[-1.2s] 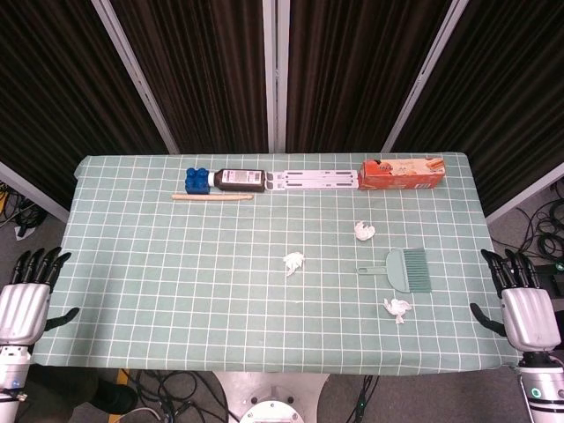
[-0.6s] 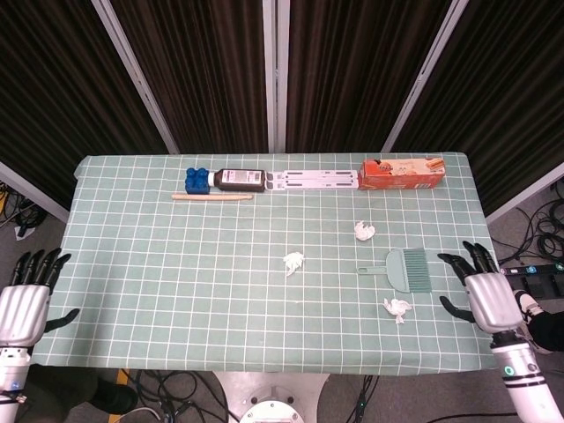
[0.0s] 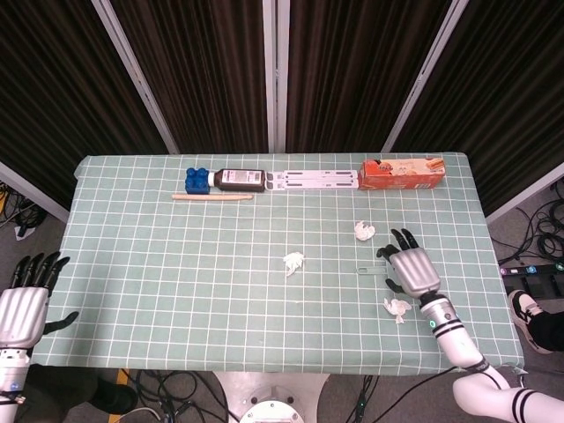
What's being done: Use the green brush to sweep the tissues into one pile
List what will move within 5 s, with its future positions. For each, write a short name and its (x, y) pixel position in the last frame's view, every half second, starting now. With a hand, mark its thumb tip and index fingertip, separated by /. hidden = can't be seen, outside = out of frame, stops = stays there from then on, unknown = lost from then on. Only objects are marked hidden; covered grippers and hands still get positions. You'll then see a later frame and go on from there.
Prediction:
green hand brush: (401, 271) (401, 271) (401, 271) (409, 268) (424, 274) (410, 295) (365, 288) (325, 268) (317, 248) (339, 232) (369, 224)
crumpled white tissue: (397, 309) (397, 309) (397, 309) (397, 309) (397, 309) (397, 309) hidden (311, 269) stops
right robot hand: (387, 280)/(378, 256) (379, 279)/(371, 260) (374, 278)/(368, 264) (381, 274)/(377, 262) (400, 273)/(400, 260) (394, 287)/(397, 273) (348, 281)/(349, 268) (308, 262)/(309, 248) (299, 243)/(300, 229) (321, 229)/(321, 215) (351, 221)/(349, 208)

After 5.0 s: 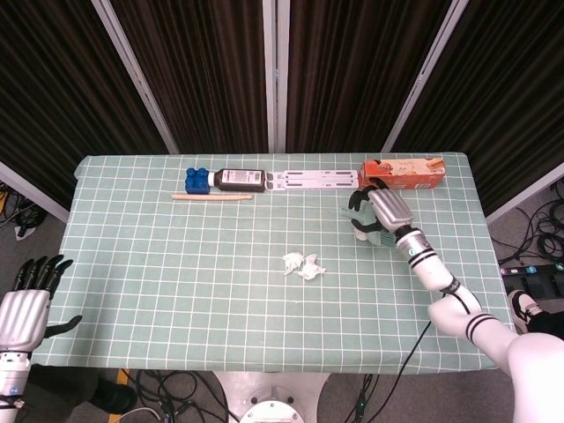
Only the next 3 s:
green hand brush: (371, 223) (339, 235) (307, 251) (319, 252) (388, 239) (408, 247) (411, 249)
crumpled white tissue: (309, 268) (309, 269) (305, 278) (300, 283) stops
crumpled white tissue: (364, 231) hidden (302, 260) (295, 258) stops
crumpled white tissue: (293, 263) (293, 263) (286, 263) (278, 265) stops
right robot hand: (352, 220)/(351, 207) (320, 230)/(319, 218) (293, 247)/(291, 234) (304, 252)/(301, 240) (361, 247)/(357, 234) (389, 251)/(377, 220) (449, 273)/(451, 230)

